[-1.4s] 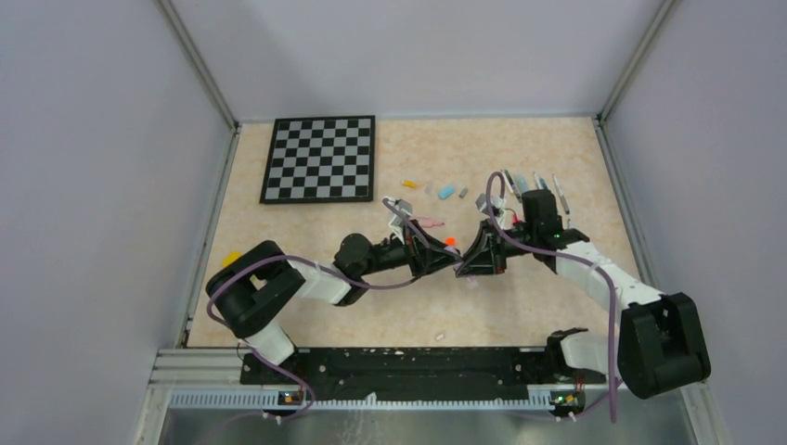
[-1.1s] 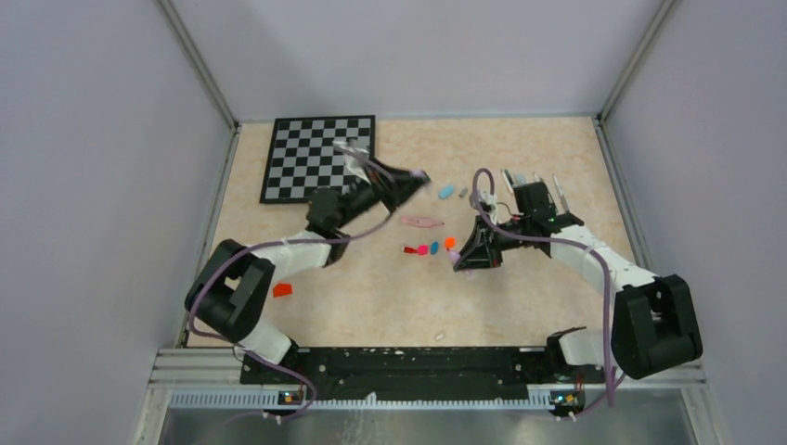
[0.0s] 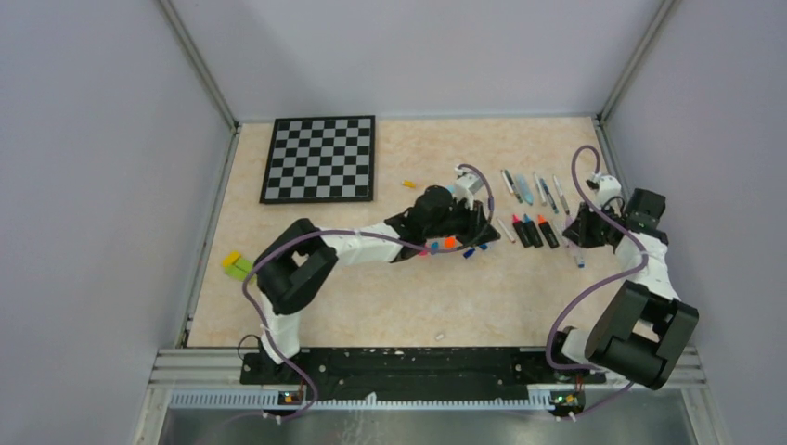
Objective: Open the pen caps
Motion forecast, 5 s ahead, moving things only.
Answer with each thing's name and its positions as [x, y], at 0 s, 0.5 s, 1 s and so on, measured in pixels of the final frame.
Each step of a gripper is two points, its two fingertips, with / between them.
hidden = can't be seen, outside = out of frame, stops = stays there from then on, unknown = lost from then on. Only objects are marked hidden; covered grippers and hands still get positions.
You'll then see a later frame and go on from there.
lilac highlighter body: [572, 235] [586, 233] [592, 236] hidden hidden hidden hidden [584, 241] stops
robot's left gripper: [495, 232]/[498, 234] [503, 243]/[507, 245] [500, 244]/[507, 247] [498, 237]/[511, 244] [483, 218]/[505, 232] [439, 216]/[468, 237] [417, 231]/[447, 250] [400, 224]/[431, 240] [317, 173]/[350, 173] [297, 164]/[332, 167] [297, 171]/[332, 175]
robot's right gripper: [566, 232]/[568, 232] [582, 234]/[584, 234] [590, 233]/[591, 233] [592, 236]/[594, 236] [601, 230]/[603, 230] [588, 238]/[592, 238] [582, 239]/[592, 239] [585, 227]/[598, 226] [592, 192]/[618, 185] [601, 159]/[640, 156] [599, 155]/[640, 154]

